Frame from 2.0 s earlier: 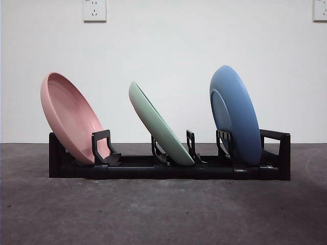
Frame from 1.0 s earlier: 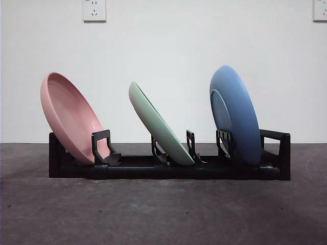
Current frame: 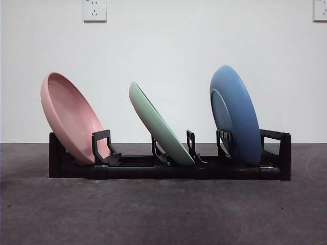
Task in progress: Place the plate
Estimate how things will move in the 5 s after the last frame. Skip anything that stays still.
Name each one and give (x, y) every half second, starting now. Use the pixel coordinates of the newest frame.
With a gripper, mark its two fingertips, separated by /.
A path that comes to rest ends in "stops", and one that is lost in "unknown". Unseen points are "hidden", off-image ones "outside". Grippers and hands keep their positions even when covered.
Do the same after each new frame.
blue plate: (236, 115) (236, 115) (236, 115) (235, 110) (241, 81) (264, 46) (261, 62) (169, 136) (162, 191) (158, 203) (158, 203)
right gripper: outside (285, 5)/(304, 27) (230, 36)/(249, 48) (215, 69)/(225, 67) (213, 53)/(220, 52) outside (258, 31)/(263, 27) (142, 127)/(150, 119) (122, 205)/(136, 189) (118, 164)/(155, 152) (207, 36)/(238, 55)

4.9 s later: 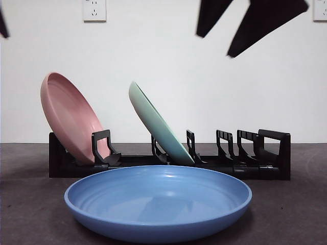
pink plate: (75, 119) (74, 116) (68, 102) (59, 80) (40, 54) (47, 79) (79, 146) (131, 181) (153, 192) (156, 193) (156, 193)
left gripper: (0, 37)/(7, 37) (27, 56)/(58, 56) (32, 56)/(50, 57) (31, 47)/(37, 48) outside outside (7, 140)/(17, 135) (54, 161)/(64, 159) (65, 179)/(97, 169) (21, 82)/(52, 74) outside
right gripper: (200, 36)/(231, 56) (221, 36)/(252, 54) (228, 41)/(258, 56) (239, 46)/(269, 56) (256, 44)/(285, 49) (264, 35)/(292, 41) (265, 32)/(294, 38) (265, 32)/(294, 38) (265, 32)/(294, 38) (254, 26)/(283, 35) (185, 30)/(212, 49)

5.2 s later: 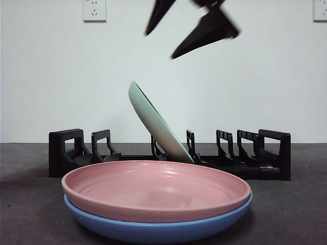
green plate: (160, 125) (160, 124) (156, 110) (154, 47) (187, 9) (172, 63) (150, 153) (154, 178) (156, 185) stops
right gripper: (146, 35)/(172, 58) (118, 77)/(139, 89) (126, 73)/(134, 72) (122, 14)/(131, 12) outside (140, 32)/(146, 26) (111, 151)/(118, 142) (101, 177)/(121, 162) (151, 139)/(182, 130) (252, 63)/(287, 70) (291, 32)/(326, 45)

